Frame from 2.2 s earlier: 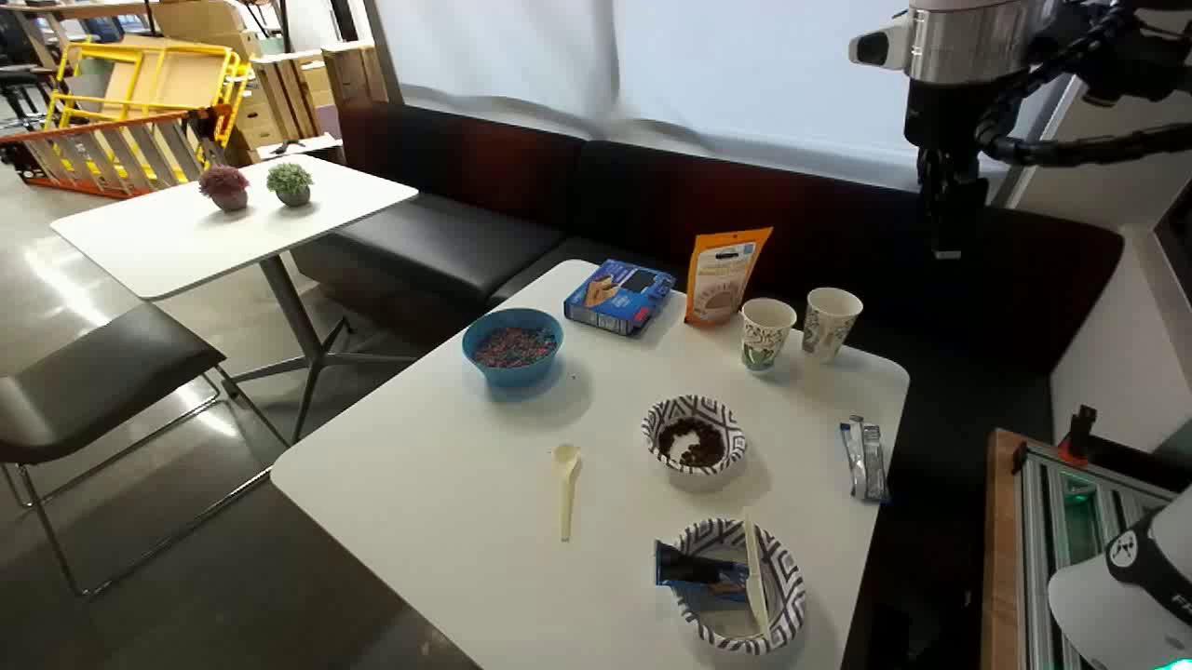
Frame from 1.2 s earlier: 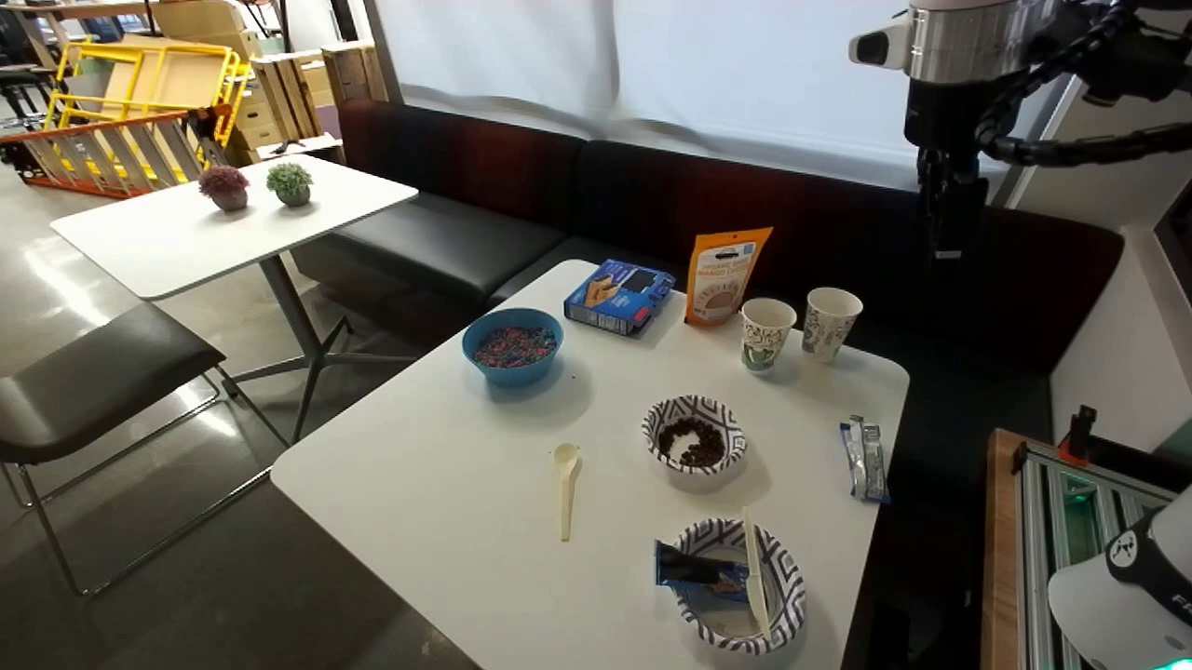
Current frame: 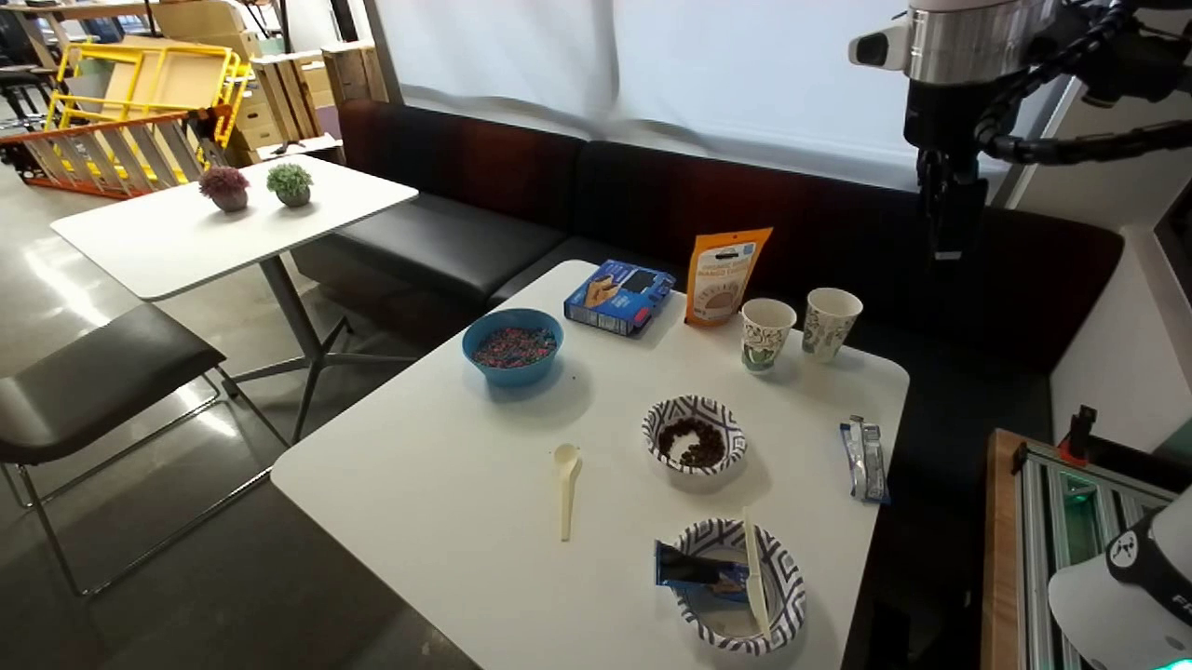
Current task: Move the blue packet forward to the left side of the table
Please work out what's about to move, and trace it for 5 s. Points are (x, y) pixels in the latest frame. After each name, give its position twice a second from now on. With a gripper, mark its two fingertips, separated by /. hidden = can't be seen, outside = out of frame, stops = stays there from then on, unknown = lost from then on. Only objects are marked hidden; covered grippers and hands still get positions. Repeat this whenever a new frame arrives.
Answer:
gripper: (928, 220)/(939, 272) (903, 286)/(908, 321) (904, 324)/(886, 338) (877, 327)/(840, 332) (878, 374)/(822, 378) (892, 423)/(834, 429) (887, 420)/(829, 426) (884, 426)/(825, 429) (895, 438)/(834, 442) (886, 449)/(845, 451) (867, 455)/(853, 456)

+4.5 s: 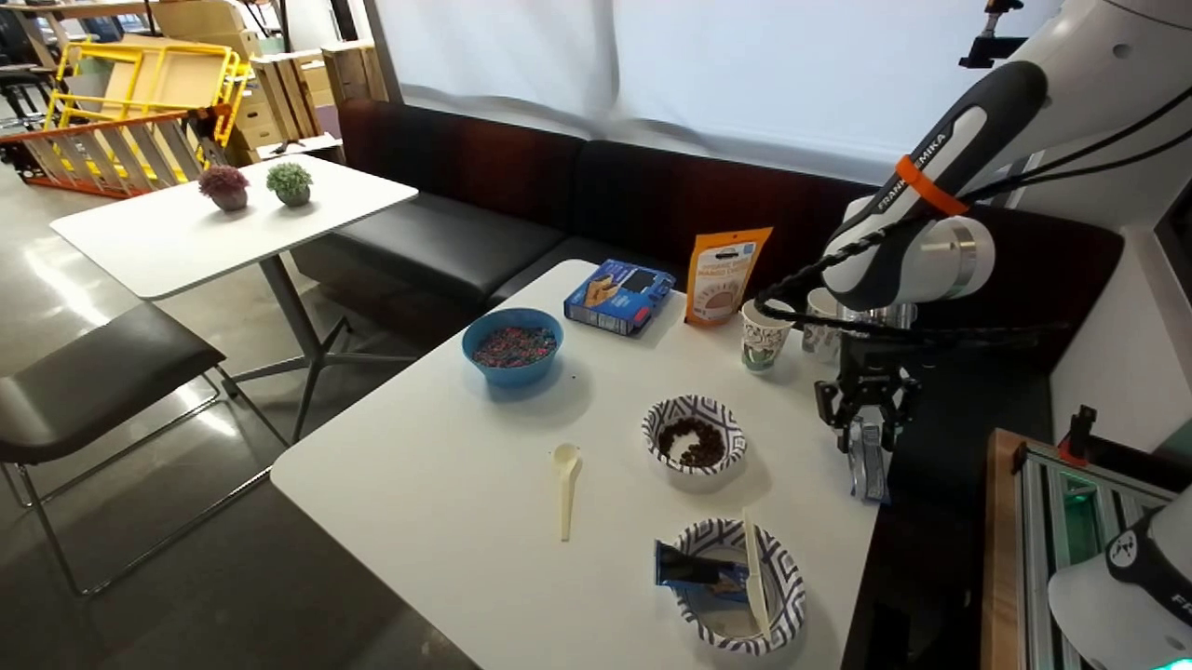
blue and silver snack packet: (866, 458) (859, 447) (851, 435) (838, 425) (799, 418) (760, 411) (671, 410) (544, 408) (445, 388) (418, 422) (409, 445)
gripper: (887, 448)/(844, 450) (869, 455)/(853, 456) (858, 455)/(857, 455) (813, 426)/(812, 426) (781, 432)/(780, 432) (767, 421)/(767, 422) (651, 399)/(650, 399) (520, 394)/(519, 394) (434, 365)/(433, 365) (413, 398)/(413, 398) (389, 432)/(378, 422)

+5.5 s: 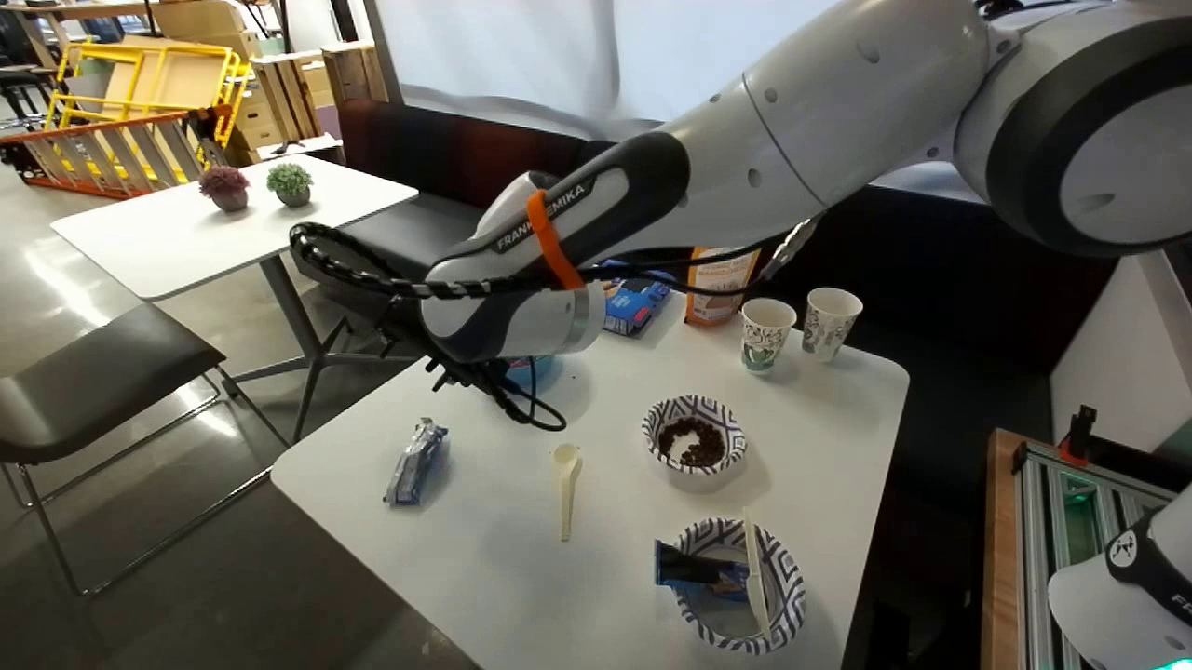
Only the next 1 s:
gripper: (432, 386)/(385, 357) (483, 372)/(420, 353) (592, 349)/(529, 355)

